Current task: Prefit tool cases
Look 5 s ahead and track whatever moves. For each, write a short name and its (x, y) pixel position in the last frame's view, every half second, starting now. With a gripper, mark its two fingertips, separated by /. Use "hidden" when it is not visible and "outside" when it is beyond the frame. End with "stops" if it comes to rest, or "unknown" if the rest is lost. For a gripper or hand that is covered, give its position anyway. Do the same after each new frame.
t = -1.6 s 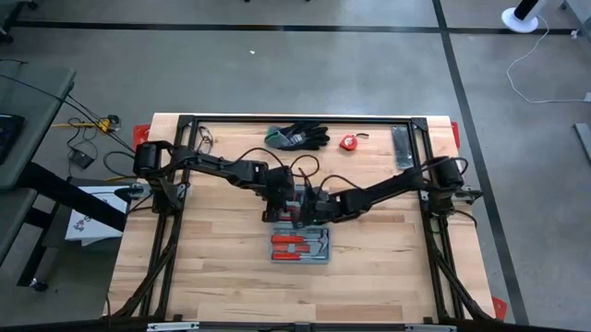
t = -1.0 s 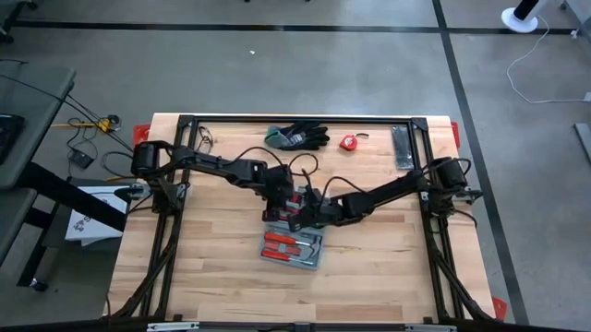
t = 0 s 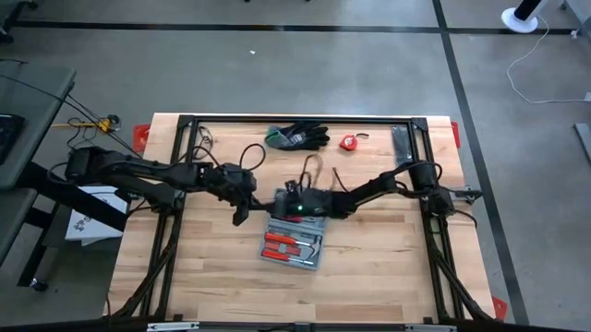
robot's left gripper: (263, 208)/(263, 208) (263, 207)/(263, 207) (276, 207)/(276, 207) (290, 211)/(290, 211) (290, 213)/(290, 213) (289, 210)/(289, 210) (281, 182)/(281, 182) (272, 179)/(272, 179) stops
robot's right gripper: (259, 206)/(259, 206) (263, 212)/(263, 212) (314, 186)/(314, 186) (318, 205)/(318, 205) (312, 220)/(312, 220) (321, 203)/(321, 203) (354, 164)/(354, 164) (342, 157)/(344, 156) (336, 153)/(347, 151) (335, 154)/(347, 150) (338, 152)/(351, 149)

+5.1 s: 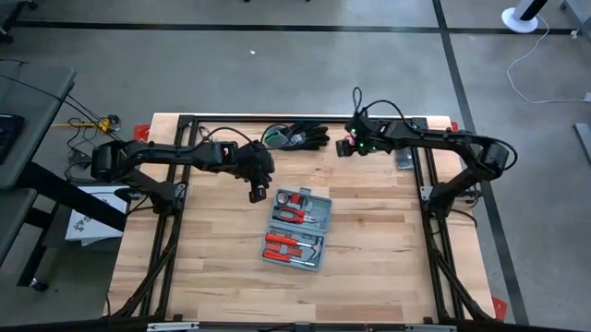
robot's left gripper: (271, 179)/(271, 179) (272, 179)/(272, 179) (272, 175)/(272, 175) (272, 171)/(272, 171) (272, 171)/(272, 171) (272, 169)/(272, 169) (271, 170)/(271, 170) (271, 168)/(271, 168) (270, 169)/(270, 169) (251, 177)/(251, 177) (244, 201)/(244, 201)
robot's right gripper: (343, 151)/(356, 149) (340, 142)/(354, 141) (338, 141)/(351, 141) (333, 142)/(346, 141) (330, 140)/(345, 138) (333, 143)/(347, 139) (341, 143)/(351, 131) (342, 153)/(351, 142) (345, 150)/(352, 142) (336, 147)/(344, 140) (322, 183)/(333, 180)

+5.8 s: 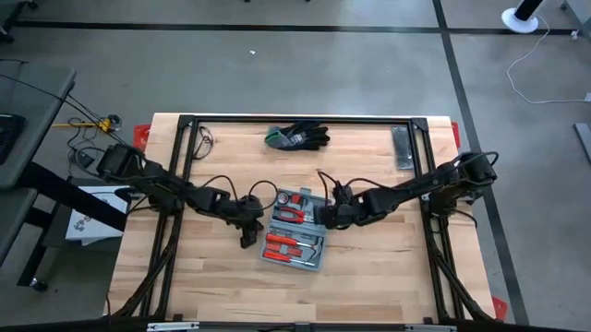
robot's right gripper: (320, 215)/(332, 215) (322, 213)/(333, 206) (319, 206)/(327, 196) (322, 216)/(328, 204) (320, 216)/(325, 204) (319, 217)/(324, 204) (318, 218)/(325, 204) (317, 217)/(324, 203) (309, 207)/(321, 195) (304, 208)/(305, 207) (312, 209)/(312, 209)

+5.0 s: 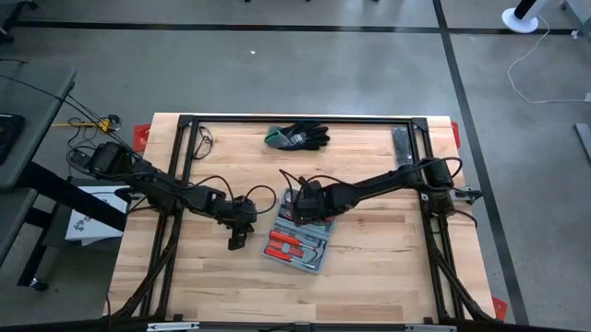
robot's right gripper: (312, 209)/(312, 209) (279, 203)/(279, 203) (297, 191)/(297, 191) (299, 200)/(299, 200) (304, 181)/(304, 181) (307, 179)/(307, 179) (305, 187)/(305, 187) (306, 197)/(306, 197) (306, 197)/(306, 197) (314, 178)/(314, 178) (300, 198)/(300, 198)

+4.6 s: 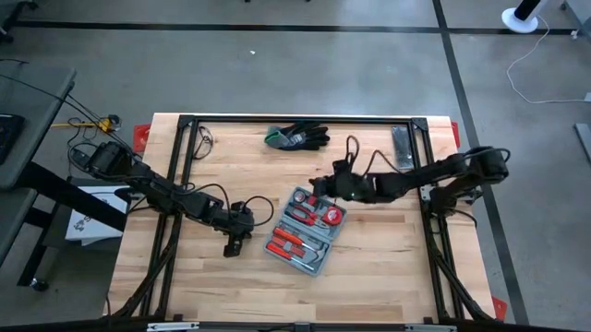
robot's right gripper: (310, 181)/(310, 181) (300, 200)/(300, 200) (318, 207)/(318, 207) (332, 219)/(332, 219) (331, 220)/(331, 220) (318, 210)/(318, 210) (289, 209)/(289, 209) (301, 200)/(301, 200) (312, 189)/(312, 189) (307, 195)/(307, 195) (304, 200)/(304, 200)

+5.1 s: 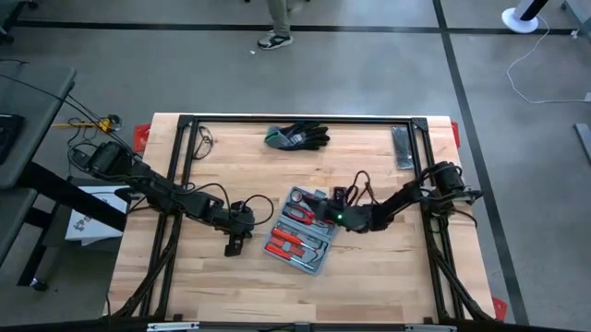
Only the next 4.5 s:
robot's right gripper: (304, 198)/(304, 198) (323, 180)/(323, 180) (336, 191)/(336, 191) (323, 204)/(323, 204) (315, 195)/(315, 195) (286, 183)/(286, 183) (283, 191)/(283, 191) (277, 184)/(277, 184) (279, 192)/(279, 192) (273, 182)/(273, 182)

